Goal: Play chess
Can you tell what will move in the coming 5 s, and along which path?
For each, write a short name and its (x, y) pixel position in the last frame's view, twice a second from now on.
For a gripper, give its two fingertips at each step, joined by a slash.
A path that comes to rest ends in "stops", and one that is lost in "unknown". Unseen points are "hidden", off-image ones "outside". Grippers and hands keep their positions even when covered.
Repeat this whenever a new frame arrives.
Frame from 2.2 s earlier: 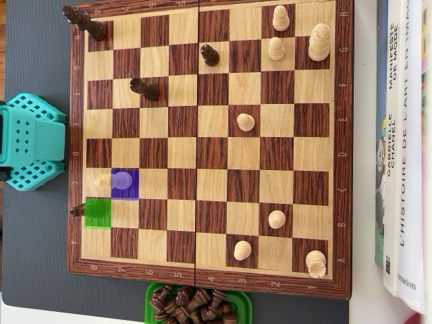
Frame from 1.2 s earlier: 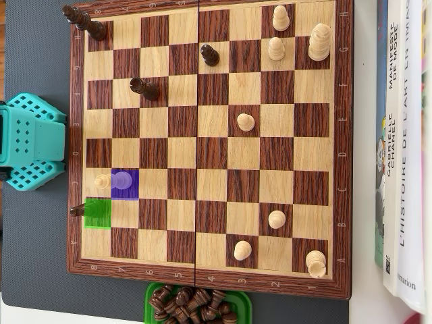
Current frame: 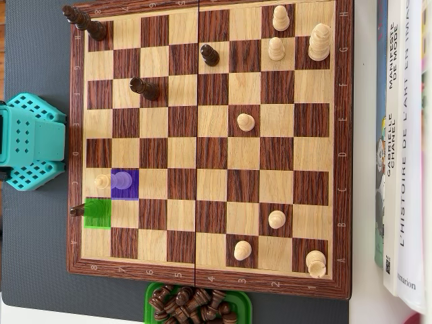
gripper: outside outside outside outside outside outside outside (15, 149)/(3, 185) (51, 194)/(43, 217) (38, 213)/(32, 234) (53, 227)/(52, 246)

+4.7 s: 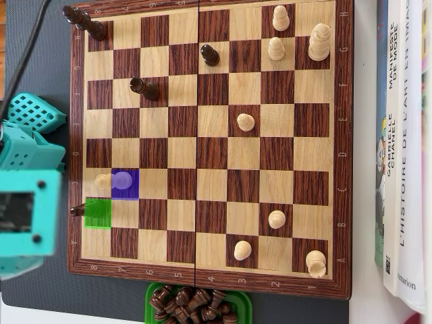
gripper: (48, 222)/(45, 242) (57, 215)/(57, 233) (56, 200)/(58, 216) (63, 194)/(64, 210) (74, 199)/(74, 215) (79, 202)/(79, 217) (83, 203)/(84, 218) (84, 200)/(84, 216) (83, 201)/(83, 202) (76, 217)/(76, 218) (81, 246)/(80, 248)

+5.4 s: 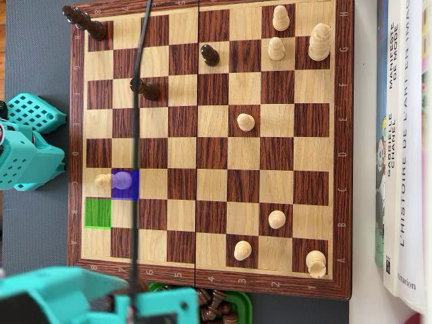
gripper: (124, 293)/(124, 294) outside outside outside outside (92, 252)/(91, 275) (79, 191)/(79, 212) (85, 178)/(84, 197) (90, 176)/(90, 194) (92, 172)/(93, 190) (97, 172)/(97, 190)

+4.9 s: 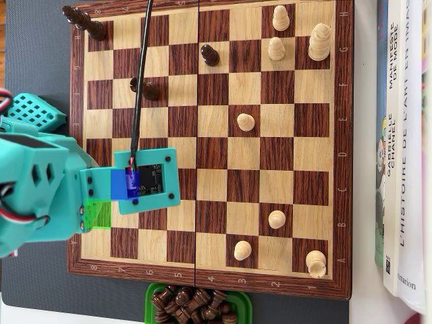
white bishop: hidden hidden hidden hidden hidden hidden hidden (77, 204) (78, 206) (82, 208) (86, 212)
gripper: (97, 172)/(97, 190) (101, 172)/(101, 190) (106, 173)/(106, 190) (106, 173)/(106, 184) (106, 173)/(106, 180) (99, 173)/(99, 181) (76, 185)/(75, 192) (67, 199)/(65, 206) (68, 201)/(67, 208) (75, 205)/(74, 211) (79, 208)/(78, 214)

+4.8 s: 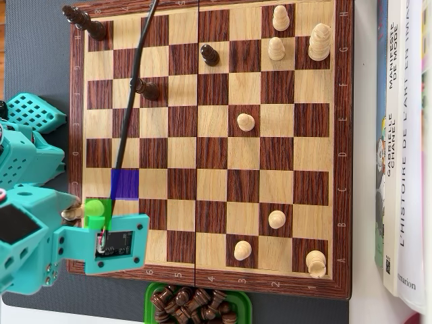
gripper: (76, 205)/(75, 212) (80, 209)/(79, 215) (81, 210)/(80, 220) (83, 208)/(81, 224) (76, 208)/(74, 225) (77, 226)/(74, 246) (59, 223)/(50, 251) (110, 181)/(102, 216) outside outside outside

